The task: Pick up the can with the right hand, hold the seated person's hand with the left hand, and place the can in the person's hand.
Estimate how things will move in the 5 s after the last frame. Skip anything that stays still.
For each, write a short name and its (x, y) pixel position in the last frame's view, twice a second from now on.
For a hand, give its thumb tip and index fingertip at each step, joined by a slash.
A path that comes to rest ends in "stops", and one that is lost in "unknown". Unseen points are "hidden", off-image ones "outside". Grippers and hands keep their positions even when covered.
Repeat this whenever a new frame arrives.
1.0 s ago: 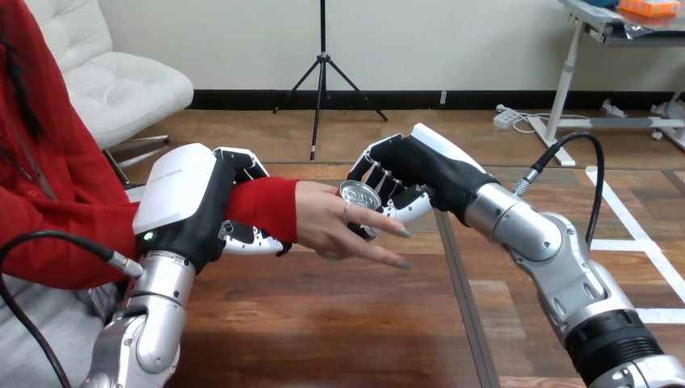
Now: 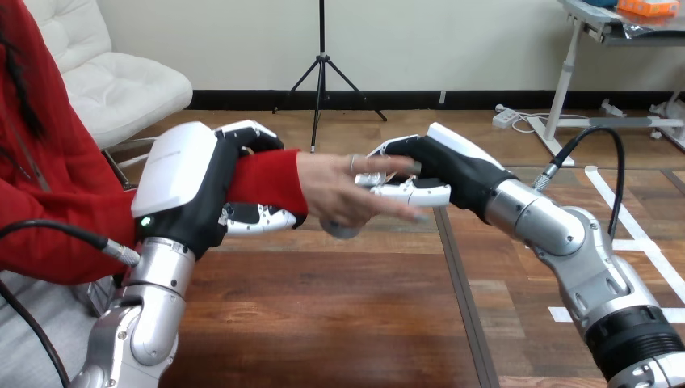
small red soda can: (351, 203) (355, 183) (360, 164) (361, 163) (362, 163) (361, 169) (352, 186) (339, 206) (292, 239) (239, 242) (215, 247)
left robot hand: (301, 218)/(281, 148) (308, 202)/(278, 135) (315, 187)/(275, 121) (316, 184)/(277, 120) (318, 181)/(280, 118) (324, 187)/(296, 111) (334, 185)/(310, 104) (338, 181)/(314, 99) (339, 180)/(315, 99) (341, 175)/(314, 95) (346, 169)/(316, 86)
right robot hand: (362, 193)/(363, 164) (362, 175)/(367, 143) (362, 156)/(371, 122) (365, 156)/(377, 125) (369, 158)/(383, 128) (369, 156)/(380, 133) (368, 154)/(372, 140) (377, 156)/(369, 153) (392, 152)/(386, 153) (417, 168)/(407, 167) (440, 189)/(424, 190)
person's hand: (364, 169)/(421, 166) (364, 147)/(416, 126) (365, 124)/(412, 87) (367, 125)/(417, 89) (369, 125)/(424, 93) (372, 131)/(430, 103) (360, 150)/(420, 133) (334, 176)/(375, 170) (291, 208)/(321, 219) (234, 211)/(263, 214) (203, 220)/(231, 222)

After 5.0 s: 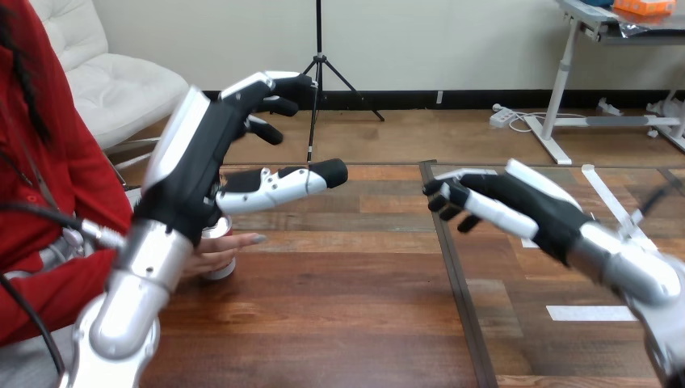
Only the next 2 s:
left robot hand: (346, 169)/(316, 86) (314, 177)/(315, 117) (270, 210)/(306, 186) (256, 247)/(299, 237) (261, 250)/(302, 242)
right robot hand: (440, 189)/(424, 190) (469, 208)/(429, 202) (495, 245)/(429, 233) (526, 273)/(436, 251) (552, 264)/(447, 228)
person's hand: (203, 220)/(231, 222) (196, 228)/(230, 231) (188, 236)/(225, 241) (188, 237)/(226, 248) (193, 245)/(227, 254)

